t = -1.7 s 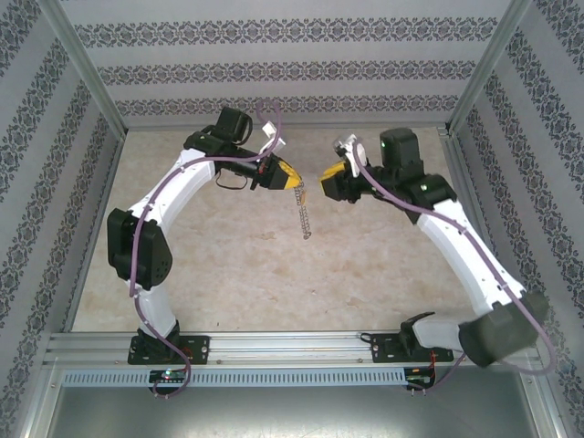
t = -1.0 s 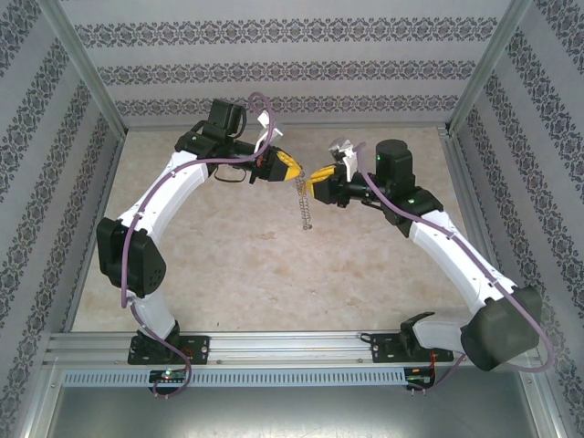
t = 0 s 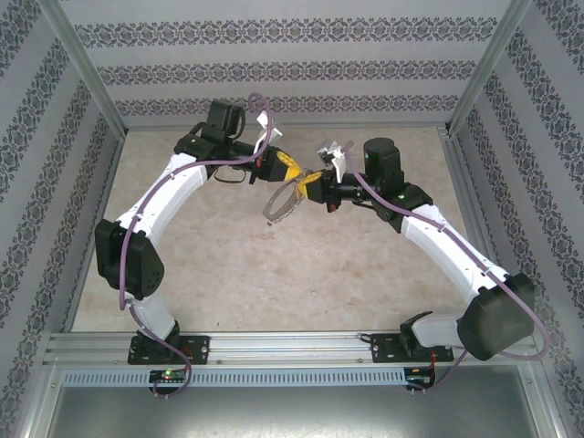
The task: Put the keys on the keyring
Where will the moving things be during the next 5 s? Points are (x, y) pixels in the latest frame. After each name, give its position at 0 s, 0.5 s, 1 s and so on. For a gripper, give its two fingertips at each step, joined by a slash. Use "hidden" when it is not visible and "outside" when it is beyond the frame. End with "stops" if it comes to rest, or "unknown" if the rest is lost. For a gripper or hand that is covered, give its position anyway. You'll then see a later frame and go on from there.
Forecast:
large metal keyring plate: (287, 196) (283, 189) (284, 184) (297, 195) (297, 190) (302, 196) (296, 197) (296, 201) (297, 204) (299, 207) (305, 207)
robot's left gripper: (298, 172)/(298, 172) (297, 172)/(297, 172) (297, 166)/(297, 166) (300, 166)/(300, 166) (300, 164)/(300, 164) (300, 164)/(300, 164) (300, 164)/(300, 164) (295, 156)/(297, 165) (289, 153)/(291, 164) (295, 169)/(296, 178) (301, 177)/(301, 184)
robot's right gripper: (298, 187)/(298, 187) (293, 186)/(293, 185) (287, 182)/(292, 179) (322, 167)/(329, 164) (311, 169)/(316, 167) (303, 172)/(307, 170) (301, 169)/(301, 168) (304, 162)/(304, 162) (310, 176)/(310, 176) (309, 182)/(309, 182) (307, 183)/(307, 183)

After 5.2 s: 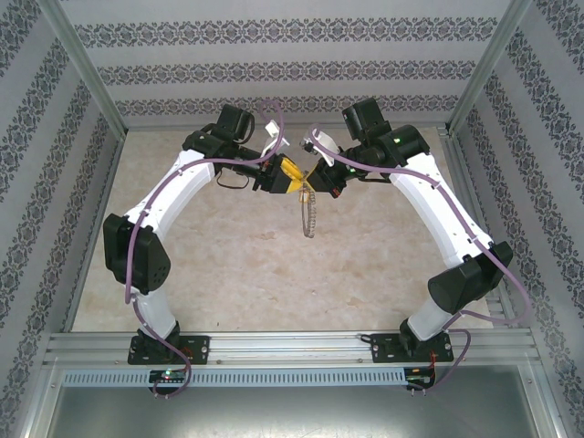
large metal keyring plate: (308, 207) (304, 210) (302, 206) (311, 203) (309, 200) (314, 194) (312, 199) (310, 201) (305, 200) (299, 200) (297, 206)
robot's left gripper: (301, 179)/(300, 186) (303, 183)/(303, 183) (307, 182)/(307, 182) (308, 175)/(308, 175) (306, 173)/(306, 173) (308, 173)/(308, 173) (308, 172)/(308, 172) (308, 172)/(308, 172) (308, 171)/(308, 171) (300, 158)/(301, 167) (295, 162)/(296, 172)
robot's right gripper: (307, 183)/(307, 183) (307, 183)/(307, 183) (321, 174)/(327, 169) (320, 180)/(320, 180) (305, 185)/(306, 185) (320, 179)/(322, 179) (316, 180)/(320, 177) (309, 179)/(313, 176) (309, 175)/(310, 175) (313, 163)/(313, 163) (311, 178)/(311, 178)

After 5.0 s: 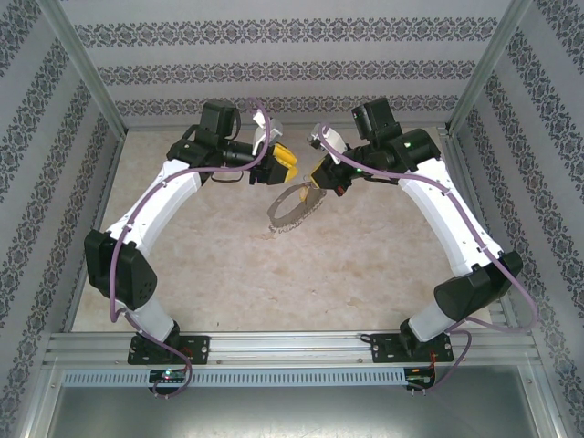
large metal keyring plate: (297, 206) (301, 207) (308, 200) (298, 205) (303, 201) (304, 203) (305, 201) (307, 197) (310, 187) (309, 184) (310, 178)
key with yellow head: (305, 193) (307, 193) (306, 193) (303, 193) (305, 193) (307, 192) (308, 187) (308, 183) (309, 180) (310, 172) (312, 165)
robot's left gripper: (295, 162)/(296, 172) (299, 169)/(298, 177) (302, 174)/(302, 181) (305, 175)/(305, 181) (305, 180)/(305, 181) (308, 181)/(308, 181) (309, 172)/(309, 172) (309, 169)/(309, 169) (309, 169)/(309, 169) (307, 158)/(307, 158) (309, 149)/(309, 149)
robot's right gripper: (311, 178)/(311, 178) (310, 179)/(310, 179) (308, 179)/(308, 179) (307, 179)/(307, 179) (308, 179)/(308, 179) (314, 176)/(321, 167) (317, 192)/(329, 186) (317, 188)/(327, 182) (314, 194)/(324, 187) (311, 209)/(326, 200) (296, 202)/(314, 194)

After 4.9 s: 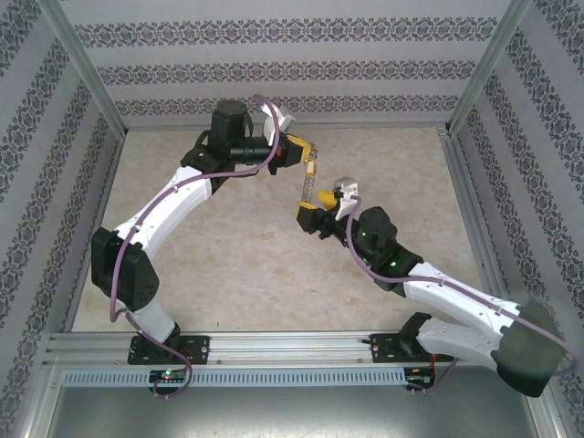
large metal keyring plate: (309, 178) (311, 176) (307, 178) (313, 173) (323, 167) (347, 166) (344, 181) (322, 196) (297, 211) (291, 219) (290, 222)
key with yellow head: (311, 165) (313, 164) (314, 164) (325, 161) (339, 156) (369, 161) (371, 181) (352, 190) (329, 196) (324, 204) (323, 207)
robot's left gripper: (309, 149)/(309, 149) (313, 150)/(313, 150) (313, 150)/(314, 150) (313, 148)/(314, 150) (300, 126)/(319, 146) (283, 124)/(308, 145) (275, 129)/(300, 149) (272, 130)/(298, 151) stops
robot's right gripper: (299, 203)/(317, 195) (299, 191)/(319, 186) (306, 187)/(313, 186) (310, 186)/(310, 186) (328, 174)/(328, 174) (354, 168)/(354, 168) (347, 185)/(347, 186) (319, 199)/(319, 199) (296, 211)/(297, 219) (293, 216)/(295, 234) (297, 212)/(307, 237)

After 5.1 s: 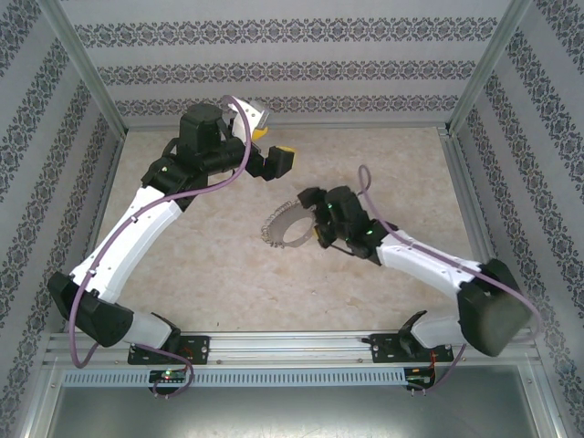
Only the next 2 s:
robot's left gripper: (267, 131)/(294, 152) (241, 139)/(274, 157) (185, 169)/(221, 175) (172, 207)/(205, 210) (177, 207)/(208, 210)
robot's right gripper: (301, 200)/(313, 227) (382, 154)/(399, 181) (419, 178)/(452, 193) (402, 198)/(433, 206) (381, 204)/(413, 206)

